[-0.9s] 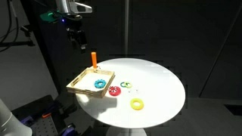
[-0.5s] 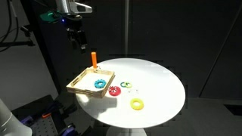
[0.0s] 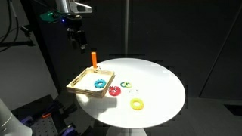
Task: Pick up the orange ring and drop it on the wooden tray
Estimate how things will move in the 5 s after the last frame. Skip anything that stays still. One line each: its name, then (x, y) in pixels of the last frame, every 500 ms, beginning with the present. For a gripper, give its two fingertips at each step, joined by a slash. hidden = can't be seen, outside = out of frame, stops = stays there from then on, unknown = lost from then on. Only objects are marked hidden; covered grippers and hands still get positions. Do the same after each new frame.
gripper: (83, 54)/(76, 50) (83, 54)/(76, 50) (89, 58)/(82, 54) (100, 69)/(94, 63) (107, 80)/(101, 72) (107, 81)/(101, 73) (114, 85)/(107, 78) (123, 94)/(116, 86) (134, 101)/(127, 93) (140, 105)/(132, 97) (137, 103)/(130, 96)

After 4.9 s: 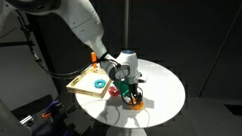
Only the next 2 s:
orange ring: (137, 104) (136, 103) (132, 92) (122, 80) (108, 74)
gripper: (138, 104)/(130, 96) (136, 102)/(132, 98) (133, 92)/(132, 91) (121, 78)/(120, 77) (106, 72)/(105, 71)

